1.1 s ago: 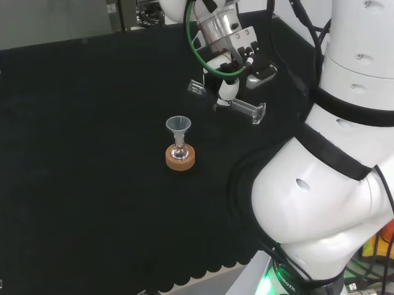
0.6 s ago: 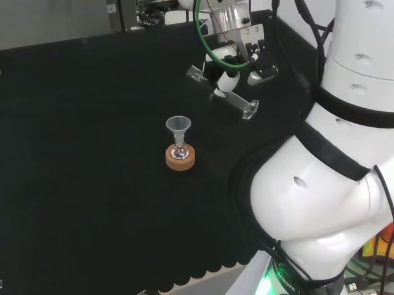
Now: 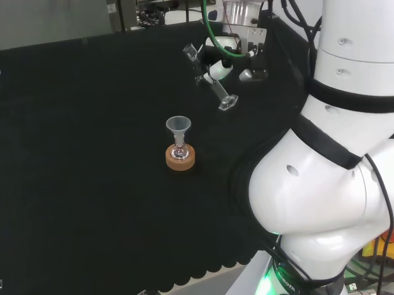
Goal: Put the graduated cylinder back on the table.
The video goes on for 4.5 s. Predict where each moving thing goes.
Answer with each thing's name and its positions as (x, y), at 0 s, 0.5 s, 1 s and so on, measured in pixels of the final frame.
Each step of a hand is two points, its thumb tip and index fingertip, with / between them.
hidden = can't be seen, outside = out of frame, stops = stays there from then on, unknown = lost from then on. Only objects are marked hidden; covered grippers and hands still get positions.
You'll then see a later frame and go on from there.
clear glass graduated cylinder: (209, 76) (203, 73) (201, 73) (199, 73) (196, 74) (194, 76) (193, 76) stops
robot hand: (199, 81)/(198, 65) (193, 75)/(193, 61) (191, 74)/(192, 61) (189, 74)/(191, 61) (187, 76)/(189, 63) (184, 78)/(187, 65) (183, 80)/(184, 67) (183, 79)/(183, 64) (187, 75)/(185, 53) (195, 66)/(193, 42)

